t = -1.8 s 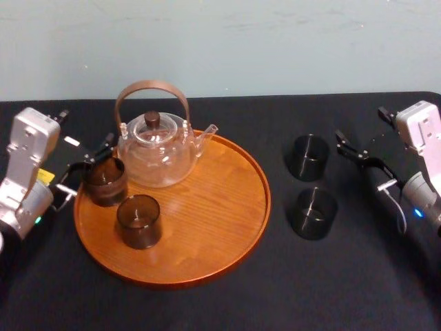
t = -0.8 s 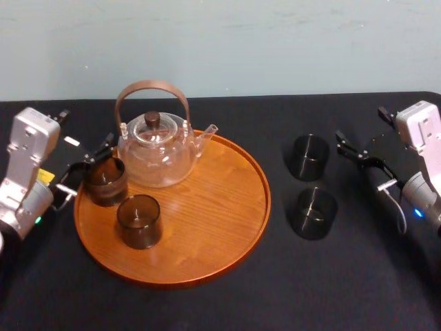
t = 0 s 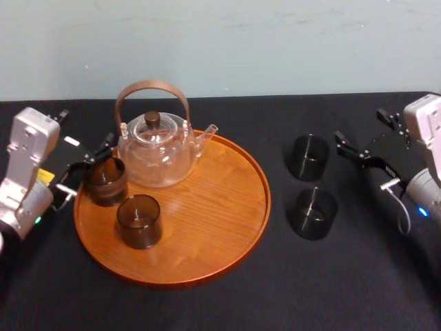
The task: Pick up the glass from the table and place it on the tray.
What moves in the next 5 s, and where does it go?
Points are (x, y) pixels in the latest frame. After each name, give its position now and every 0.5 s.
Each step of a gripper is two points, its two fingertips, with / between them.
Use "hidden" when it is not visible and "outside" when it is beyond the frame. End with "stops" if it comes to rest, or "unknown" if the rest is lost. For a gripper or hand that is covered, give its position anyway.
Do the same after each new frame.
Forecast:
robot's right gripper: (340, 132)/(379, 113) (343, 146)/(381, 126) (335, 186)/(367, 159) (329, 217)/(354, 184) (325, 222)/(350, 190) (320, 224)/(345, 195) (313, 221)/(337, 195) (303, 217)/(327, 191) (300, 215)/(324, 189) (301, 213)/(323, 190) (301, 210)/(323, 186)

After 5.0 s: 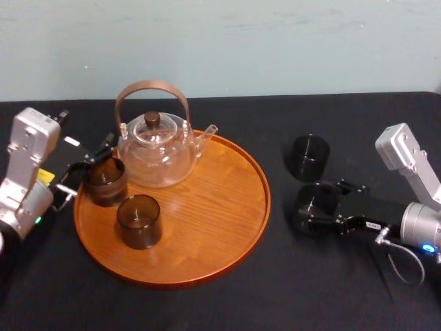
smoky brown glass: (316, 210) (301, 186) (273, 196) (244, 205) (216, 214) (216, 219) (216, 223) stops
robot's right gripper: (301, 210)/(323, 186) (288, 187)/(309, 161) (247, 181)/(266, 152) (212, 202)/(228, 171) (202, 220)/(218, 189) (202, 229)/(218, 199) (203, 230)/(219, 200) (203, 232)/(220, 199) (206, 231)/(223, 197) (230, 229)/(246, 193) (272, 201)/(292, 171)

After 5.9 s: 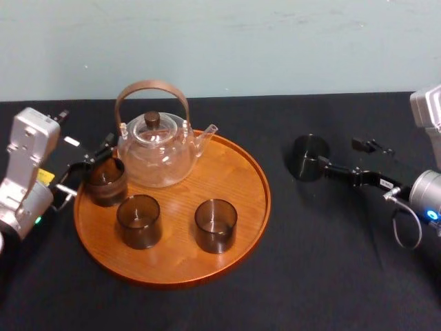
smoky brown glass: (309, 158) (309, 158) (309, 158) (309, 158) (308, 158) (307, 158) (304, 154) (300, 146) (265, 139) (236, 150) (231, 162)
robot's right gripper: (322, 160)/(354, 144) (319, 166)/(351, 152) (305, 166)/(336, 151) (296, 160)/(326, 146) (291, 157)/(321, 142) (293, 156)/(320, 143) (293, 156)/(320, 143) (285, 145)/(311, 129) (252, 141)/(274, 120) (222, 154)/(243, 131) (219, 166)/(239, 143)

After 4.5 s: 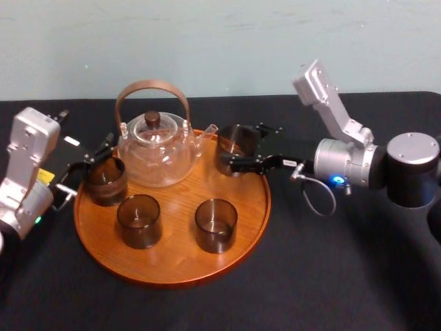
smoky brown glass: (236, 150) (231, 162) (232, 170) (233, 173) stops
robot's right gripper: (222, 154)/(243, 131) (219, 166)/(239, 143) (220, 174)/(239, 151) (221, 178)/(241, 155) (222, 181)/(243, 155) (221, 180)/(243, 155) (227, 177)/(248, 151) (255, 177)/(277, 149) (284, 165)/(308, 137) (317, 124)/(352, 106) (331, 130)/(368, 116)

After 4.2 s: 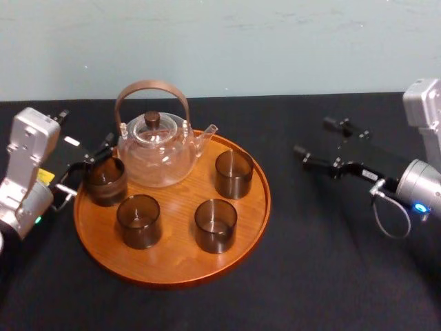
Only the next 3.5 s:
robot's right gripper: (298, 144)/(327, 120) (329, 120)/(366, 105) (330, 135)/(367, 122) (328, 140)/(365, 127) stops

